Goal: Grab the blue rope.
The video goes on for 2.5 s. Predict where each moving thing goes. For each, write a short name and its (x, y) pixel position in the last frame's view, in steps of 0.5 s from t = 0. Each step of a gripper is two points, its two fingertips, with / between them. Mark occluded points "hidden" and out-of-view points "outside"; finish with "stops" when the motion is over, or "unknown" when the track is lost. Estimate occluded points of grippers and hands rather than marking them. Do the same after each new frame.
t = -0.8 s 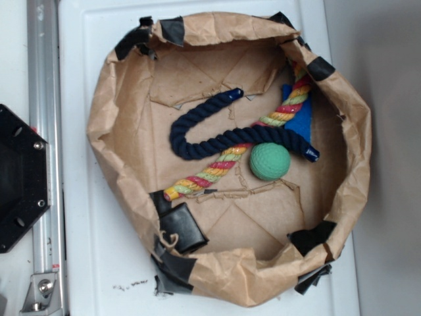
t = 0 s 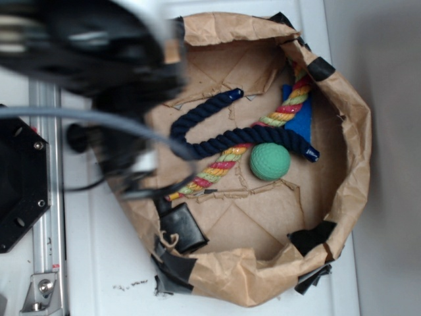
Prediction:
dark blue rope: (229, 134) (229, 134) (237, 133) hidden hidden (251, 126)
green ball: (270, 161) (270, 161) (274, 162) (276, 164) stops
black robot gripper: (140, 167)/(148, 117) (209, 162)/(217, 118) (243, 178)/(253, 134) (251, 174)/(260, 133) (258, 175)/(264, 134) (261, 182)/(264, 136)

